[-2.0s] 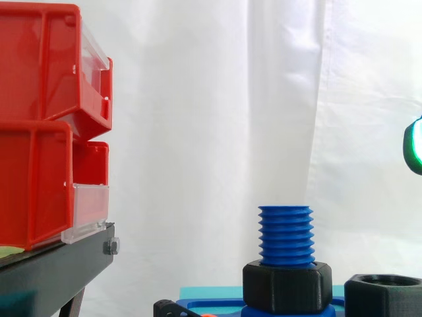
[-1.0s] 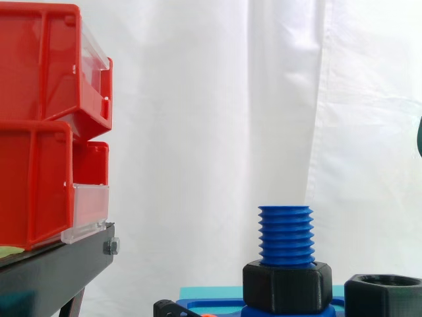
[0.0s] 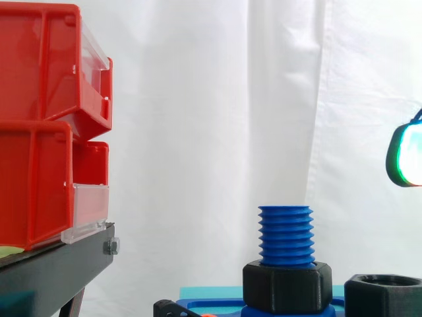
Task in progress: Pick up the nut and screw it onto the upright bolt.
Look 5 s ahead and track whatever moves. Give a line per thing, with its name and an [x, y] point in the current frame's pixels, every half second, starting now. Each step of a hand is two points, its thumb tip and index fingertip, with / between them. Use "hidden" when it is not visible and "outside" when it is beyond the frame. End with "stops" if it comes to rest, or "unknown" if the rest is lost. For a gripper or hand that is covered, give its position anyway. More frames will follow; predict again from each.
black hex nut: [389, 299] [389, 299] [389, 299] [389, 299] [389, 299] [389, 299] [389, 299] [389, 299] [389, 299] [395, 290] [401, 281]
robot hand with glowing fingertips: [421, 211]/[415, 178] [421, 248]/[397, 218] [421, 280]/[378, 252] [421, 276]/[364, 248] [421, 274]/[358, 245] [421, 289]/[356, 264] [421, 301]/[353, 281] [421, 303]/[347, 286] [421, 306]/[344, 292] [421, 293]/[353, 287] [421, 279]/[361, 282]

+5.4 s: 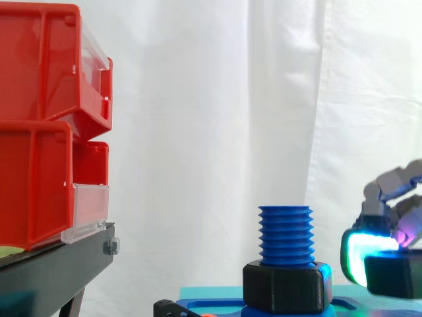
black hex nut: [406, 274] [380, 137] [313, 97] [283, 153] [288, 172] [288, 175] [288, 178] [287, 183] [286, 190] stops
robot hand with glowing fingertips: [421, 268]/[368, 278] [406, 121]/[340, 160] [341, 80]/[272, 125] [310, 146]/[245, 171] [317, 168]/[248, 187] [318, 172]/[247, 189] [319, 177]/[246, 192] [319, 182]/[245, 197] [317, 188]/[244, 203] stops

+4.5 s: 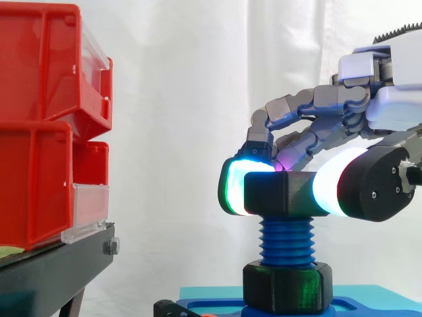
robot hand with glowing fingertips: [318, 191]/[243, 205] [316, 189]/[243, 206] [318, 189]/[247, 208] [321, 191]/[247, 209] [323, 193]/[248, 211] [323, 191]/[247, 208] [321, 179]/[245, 201] stops

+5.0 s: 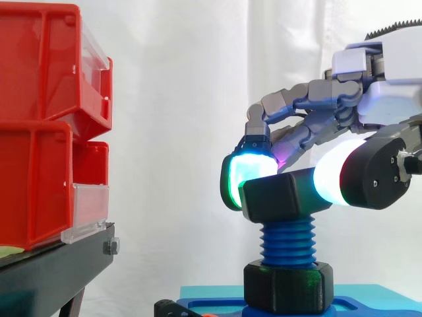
black hex nut: [286, 195] [289, 197] [289, 199] [289, 199] [287, 199] [287, 199] [287, 199] [287, 199] [288, 201] [289, 203] [291, 204]
robot hand with glowing fingertips: [318, 179]/[246, 201] [325, 192]/[251, 211] [326, 195]/[252, 213] [326, 188]/[250, 213] [318, 157]/[237, 208] [318, 118]/[224, 185] [335, 13]/[200, 134] [324, 88]/[206, 203] [314, 94]/[219, 206] [310, 93]/[232, 203] [308, 112]/[248, 207]

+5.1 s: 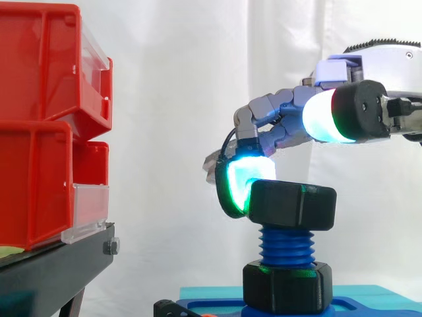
robot hand with glowing fingertips: [308, 117]/[252, 207] [305, 126]/[280, 209] [299, 91]/[261, 193] [299, 83]/[223, 181] [301, 94]/[221, 195] [303, 107]/[231, 211] [304, 110]/[253, 205] [300, 89]/[253, 182] [299, 71]/[223, 166] [311, 76]/[227, 179] [317, 85]/[243, 188]

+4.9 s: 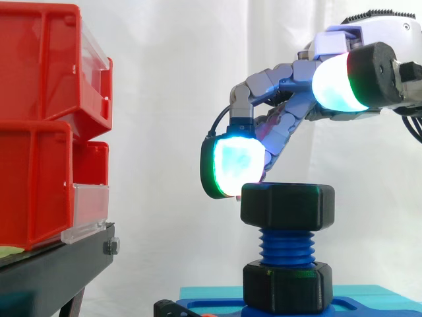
robot hand with glowing fingertips: [317, 83]/[238, 188] [315, 93]/[262, 190] [313, 97]/[273, 191] [306, 89]/[235, 185] [310, 88]/[215, 194] [316, 94]/[221, 202] [314, 106]/[242, 202] [312, 120]/[275, 203] [304, 99]/[217, 179] [318, 94]/[218, 190] [324, 105]/[228, 197]

